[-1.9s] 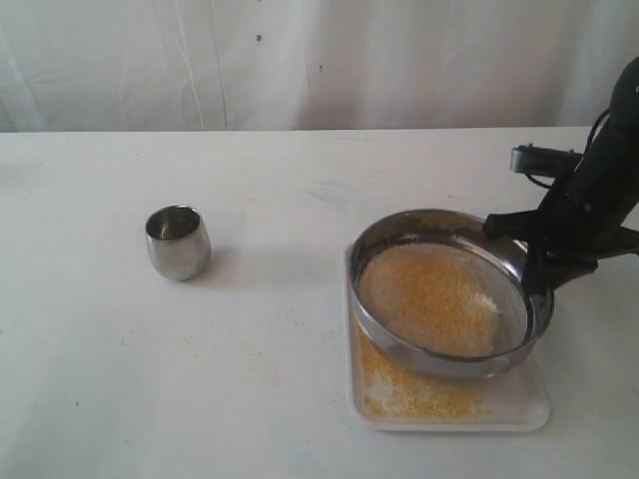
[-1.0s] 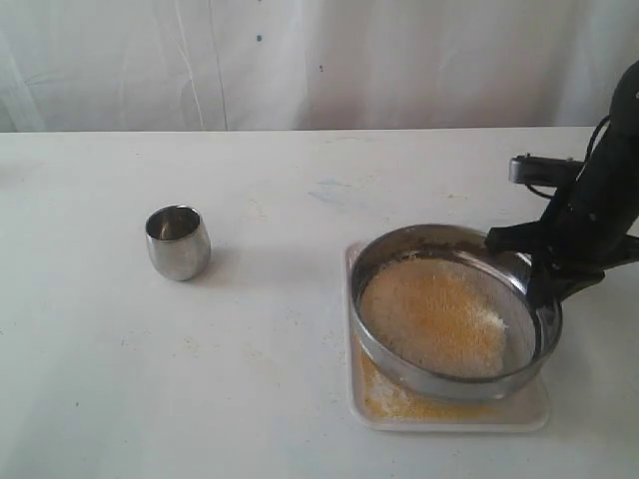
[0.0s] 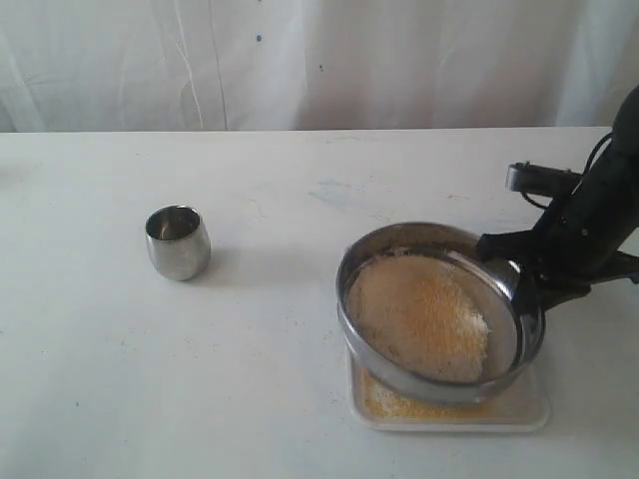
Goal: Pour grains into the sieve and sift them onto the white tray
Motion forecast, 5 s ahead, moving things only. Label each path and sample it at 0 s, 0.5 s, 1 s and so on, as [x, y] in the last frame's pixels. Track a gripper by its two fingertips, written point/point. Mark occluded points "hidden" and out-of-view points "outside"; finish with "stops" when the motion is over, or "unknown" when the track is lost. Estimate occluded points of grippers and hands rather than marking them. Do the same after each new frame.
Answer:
round metal sieve: [440, 312] [440, 315] [433, 298] [426, 262] [437, 245] [445, 250] [446, 290] [452, 278] [448, 291] [449, 300] [454, 303]
robot's right gripper: [517, 314]/[521, 314] [517, 298]/[520, 298] [524, 307]/[527, 308] [498, 252]/[502, 253] [512, 282]/[515, 284] [516, 303]/[519, 304] [523, 287]/[526, 288] [525, 305]/[528, 306] [523, 290]/[526, 291] [520, 272]/[523, 272] [502, 264]/[505, 265]

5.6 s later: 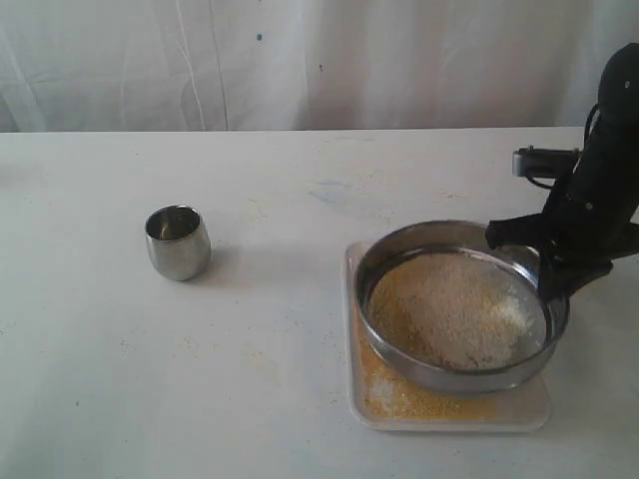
round metal sieve: [461, 306] [441, 305] [420, 304] [422, 271] [428, 319] [433, 327] [438, 320] [442, 313] [438, 306] [431, 299] [424, 292]
robot's right gripper: [543, 297]/[547, 297] [520, 290]/[524, 290] [491, 290]/[495, 291] [494, 291]/[498, 291] [502, 288]/[505, 288] [517, 318]/[521, 318] [518, 300]/[521, 300] [521, 301]/[525, 301] [520, 293]/[524, 293] [513, 264]/[517, 264] [505, 296]/[509, 296]

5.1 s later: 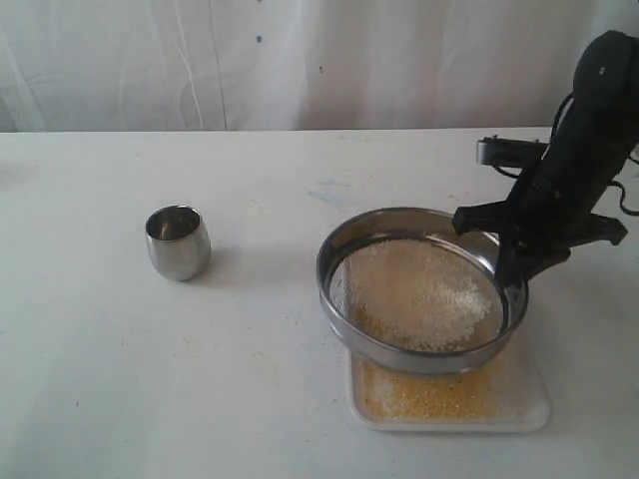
round metal sieve: [422, 290] [446, 296] [451, 299] [448, 303] [442, 307] [437, 311] [434, 314] stops
robot's right gripper: [501, 284]/[505, 284] [532, 292]/[536, 292] [519, 274]/[522, 274] [523, 313]/[527, 313] [514, 289]/[518, 289] [509, 286]/[512, 286] [513, 298]/[517, 298] [506, 313]/[514, 314] [491, 312]/[528, 313] [520, 199]/[560, 200] outside

